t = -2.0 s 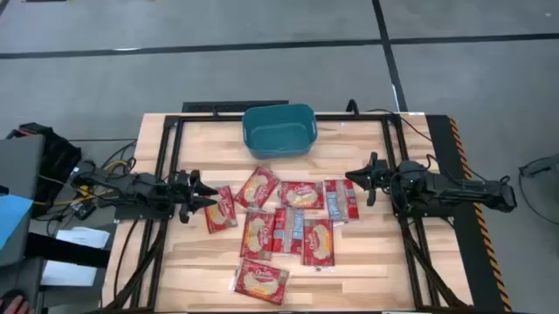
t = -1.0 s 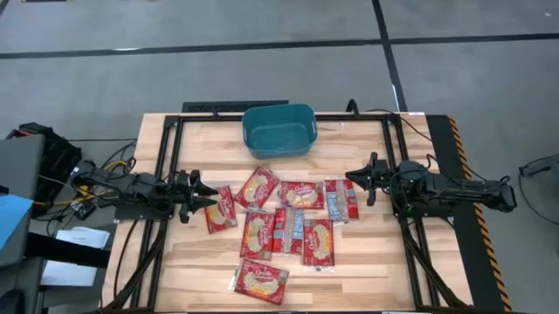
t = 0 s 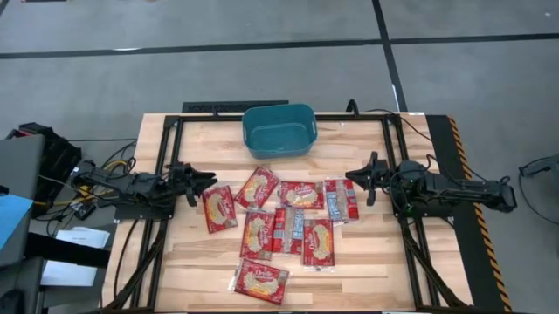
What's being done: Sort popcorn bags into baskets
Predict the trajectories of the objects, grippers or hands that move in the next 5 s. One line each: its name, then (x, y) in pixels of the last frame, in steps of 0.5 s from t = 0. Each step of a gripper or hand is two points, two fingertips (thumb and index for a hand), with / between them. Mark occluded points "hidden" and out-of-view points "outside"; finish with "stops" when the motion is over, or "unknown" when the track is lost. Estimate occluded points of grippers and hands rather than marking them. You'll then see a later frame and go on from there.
red popcorn bag: (219, 209) (219, 209) (222, 210) (224, 211) (227, 212) (235, 214) (252, 187) (258, 141) (261, 122) (270, 123) (273, 134)
robot's left gripper: (215, 173)/(217, 180) (208, 183)/(210, 187) (197, 190)/(208, 194) (203, 195)/(218, 197) (212, 200)/(222, 201) (224, 205)/(225, 205) (243, 178)/(243, 178) (242, 120)/(242, 120) (257, 101)/(257, 101) (277, 107)/(277, 107) (282, 122)/(283, 122)

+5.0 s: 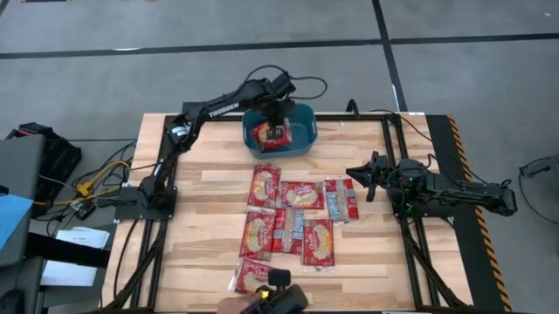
red popcorn bag: (264, 187) (264, 187) (264, 187) (264, 187) (264, 187) (273, 185) (267, 194) (269, 164) (271, 139) (272, 130) (274, 135)
red popcorn bag: (301, 194) (301, 194) (301, 194) (301, 194) (301, 194) (309, 199) stops
operator's hand: (248, 309)/(260, 295) (259, 311)/(266, 295) outside outside outside outside outside outside outside outside (229, 310)/(231, 296)
robot's left gripper: (282, 122)/(283, 122) (285, 115)/(284, 127) (249, 136)/(257, 149) (246, 176)/(259, 182) (253, 186)/(267, 191) (257, 191)/(258, 191) (260, 192)/(260, 192) (265, 173)/(265, 173) (263, 125)/(263, 125) (270, 126)/(270, 126) (270, 119)/(272, 127)

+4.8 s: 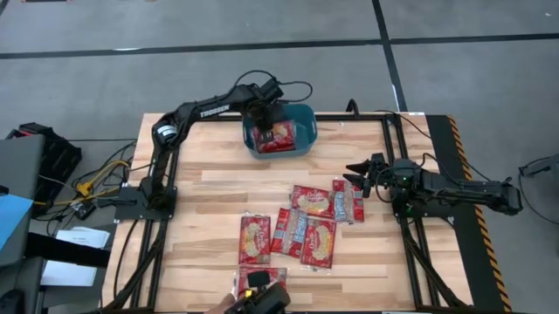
red popcorn bag: (313, 201) (313, 201) (313, 201) (305, 200) (266, 192) (251, 192) (236, 192) (220, 193) (227, 191) (234, 189) (255, 161)
red popcorn bag with blue label: (348, 201) (348, 201) (348, 201) (341, 202) (301, 204) (291, 202) (280, 201) (270, 199) stops
red popcorn bag with blue label: (289, 233) (289, 233) (289, 233) (288, 233) (280, 233) (273, 233) (265, 233) (257, 234) stops
red popcorn bag: (255, 240) (255, 240) (255, 240) (254, 240) (252, 242) (244, 243) (236, 245) (228, 247) stops
robot's left gripper: (270, 126)/(270, 128) (267, 110)/(271, 124) (267, 117)/(273, 129) (251, 123)/(256, 137) (232, 129)/(238, 145) (219, 157)/(227, 170) (212, 174)/(220, 188) (213, 187)/(216, 196) (218, 188)/(218, 189) (233, 183)/(233, 183) (257, 137)/(257, 137)
robot's right gripper: (343, 175)/(346, 167) (350, 167)/(356, 158) (354, 179)/(355, 179) (363, 201)/(364, 201) (312, 206)/(313, 205) (288, 188)/(289, 187) (297, 185)/(299, 177) (301, 187)/(304, 178) (304, 181)/(306, 176) (321, 162)/(322, 159) (329, 155)/(331, 152)

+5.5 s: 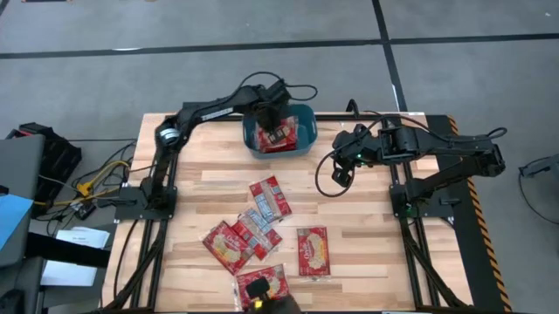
robot's left gripper: (274, 126)/(274, 126) (272, 121)/(275, 126) (254, 135)/(259, 147) (255, 168)/(252, 184) (273, 186)/(265, 199) (275, 192)/(267, 202) (270, 194)/(270, 194) (269, 190)/(269, 190) (278, 182)/(278, 182) (277, 170)/(277, 172) (276, 169)/(274, 184)
robot's right gripper: (331, 158)/(333, 154) (332, 159)/(334, 155) (325, 168)/(327, 164) (318, 181)/(320, 178) (318, 186)/(319, 182) (320, 191)/(321, 187) (320, 191)/(321, 188) (323, 190)/(324, 186) (330, 183)/(332, 179) (332, 183)/(333, 179) (336, 188)/(338, 185)

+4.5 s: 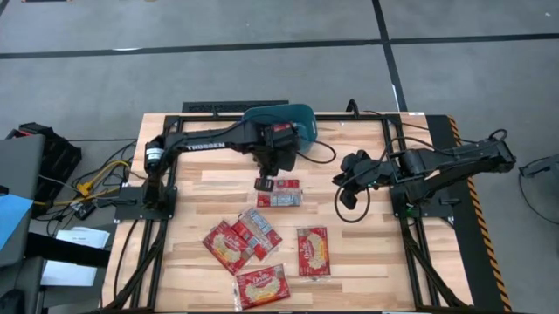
red popcorn bag with blue label: (279, 193) (279, 193) (279, 193) (279, 192) (277, 196) (275, 187) (269, 140) (270, 131) (272, 135) stops
robot's left gripper: (277, 170)/(277, 172) (276, 169)/(274, 184) (279, 175)/(277, 191) (273, 184)/(273, 194) (272, 191)/(272, 191) (273, 181)/(273, 182) (269, 131)/(269, 131) (267, 120)/(267, 120) (273, 124)/(273, 126) (270, 116)/(271, 127) (262, 158)/(261, 167)
robot's right gripper: (332, 183)/(333, 179) (336, 188)/(338, 185) (336, 188)/(338, 185) (336, 188)/(338, 185) (336, 187)/(337, 184) (336, 187)/(337, 184) (336, 187)/(337, 184) (336, 186)/(337, 183) (336, 186)/(338, 182) (337, 186)/(339, 182) (330, 208)/(330, 204)

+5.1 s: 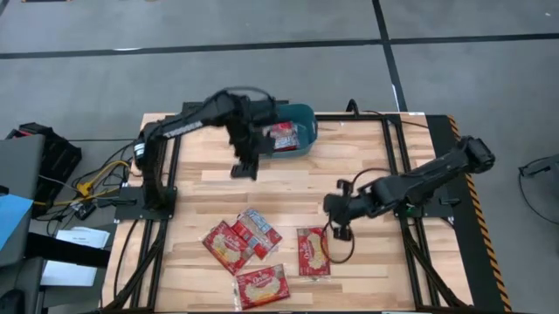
red popcorn bag with blue label: (257, 234) (257, 234) (257, 234) (257, 234) (257, 234) (258, 237) (258, 233) (265, 214) (272, 192) stops
red popcorn bag: (314, 251) (307, 247) (300, 242) (289, 210) (286, 203) stops
robot's left gripper: (258, 171)/(255, 180) (244, 205)/(242, 215) (233, 208)/(233, 218) (248, 201)/(245, 211) (262, 208)/(254, 223) (254, 219)/(250, 226) (251, 215)/(251, 216) (262, 198)/(262, 198) (273, 164)/(273, 164) (278, 175)/(273, 184) (286, 181)/(276, 195)
robot's right gripper: (326, 216)/(327, 212) (318, 247)/(319, 243) (306, 246)/(306, 242) (290, 209)/(291, 206) (298, 216)/(300, 212) (305, 218)/(307, 215) (305, 218)/(307, 215) (312, 214)/(314, 211) (319, 205)/(321, 202) (326, 214)/(328, 210) (329, 220)/(331, 215)

